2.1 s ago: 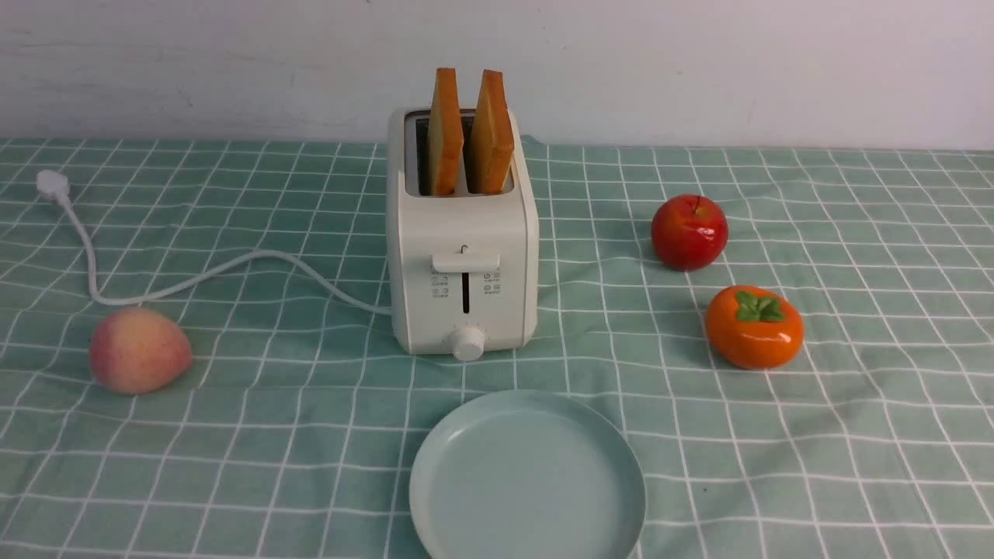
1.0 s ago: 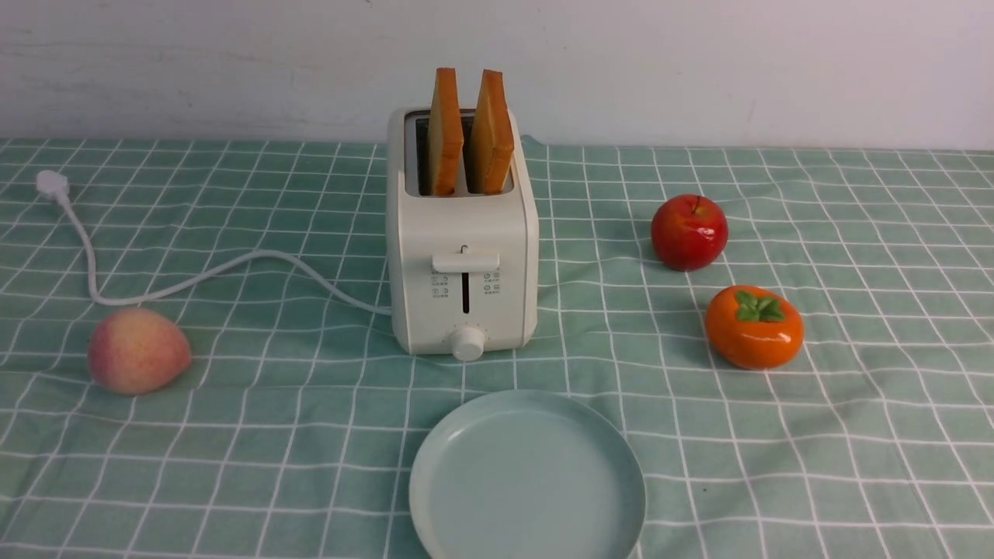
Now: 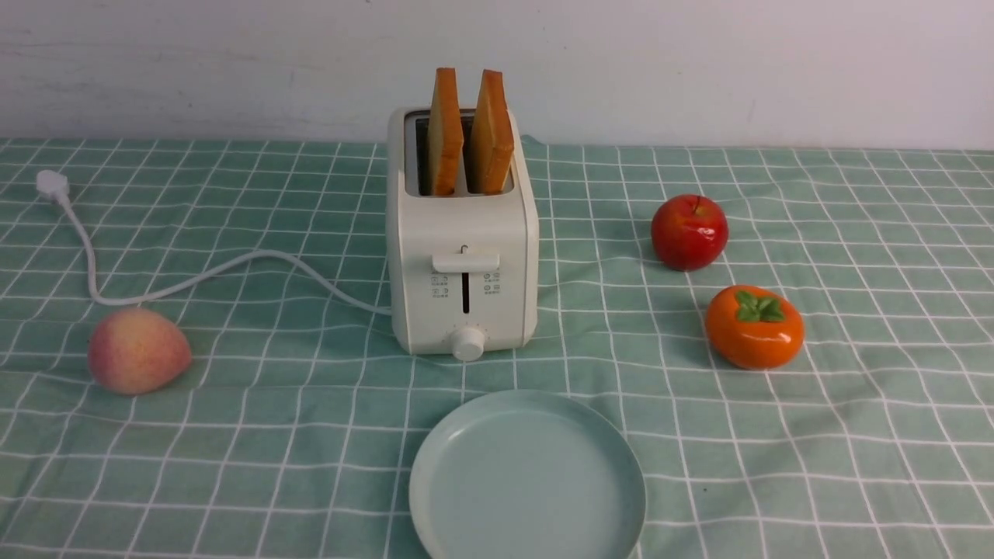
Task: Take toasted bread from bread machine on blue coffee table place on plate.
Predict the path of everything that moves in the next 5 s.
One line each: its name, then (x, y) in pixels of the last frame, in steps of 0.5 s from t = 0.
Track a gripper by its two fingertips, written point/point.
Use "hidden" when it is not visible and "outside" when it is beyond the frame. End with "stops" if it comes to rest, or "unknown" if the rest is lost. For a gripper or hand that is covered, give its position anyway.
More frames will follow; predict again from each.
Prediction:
toasted bread slice: (492, 143) (492, 143) (492, 143) (492, 143) (492, 143) (500, 188) (518, 300) (536, 411) (450, 466) (457, 477) (457, 477)
robot's left gripper: outside outside outside (147, 292)/(187, 289) (167, 272)/(207, 270) (177, 278)/(216, 277) (178, 279)/(217, 278) (178, 280)/(217, 279) (177, 280)/(217, 279) (194, 213)/(251, 208) (409, 110)/(473, 103)
robot's right gripper: outside outside outside (644, 215)/(676, 214) (486, 117)/(534, 122) (496, 130)/(510, 130) outside (569, 349)/(584, 350) (484, 425)/(504, 430) (596, 346)/(663, 349) (715, 353)/(783, 356)

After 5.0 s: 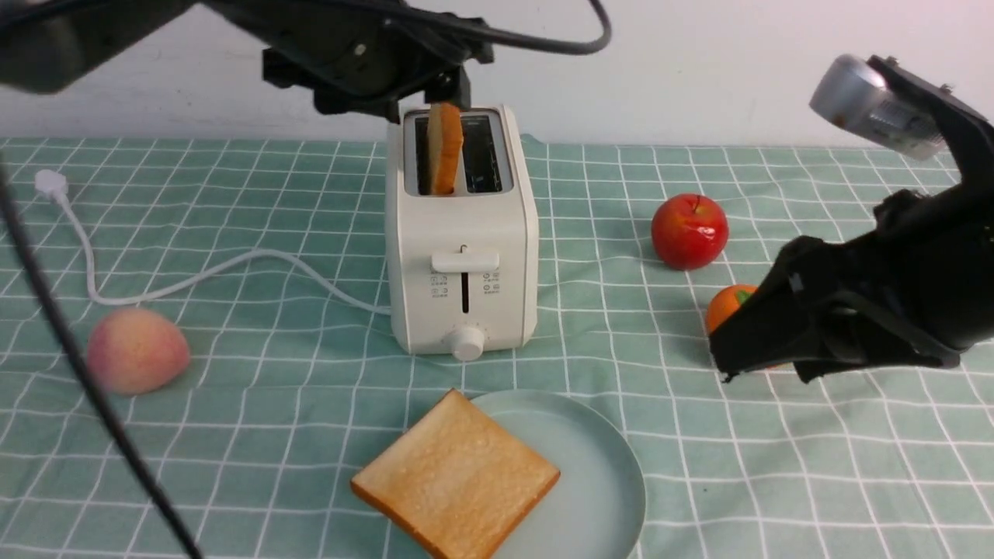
toasted bread slice: (446, 141) (446, 141) (359, 0) (449, 208) (500, 397) (491, 432) stops
robot's left gripper: (409, 110)/(473, 103) (437, 141)/(481, 142) outside (447, 240)/(452, 238) (464, 411)/(477, 401) (338, 262)/(406, 240) (292, 225)/(303, 223) outside outside outside outside
robot's right gripper: (715, 353)/(783, 356) (740, 377)/(809, 375) (764, 382)/(835, 374) (720, 425)/(761, 390) (710, 423)/(746, 385) (713, 425)/(748, 386) (865, 316)/(866, 315) outside outside outside outside

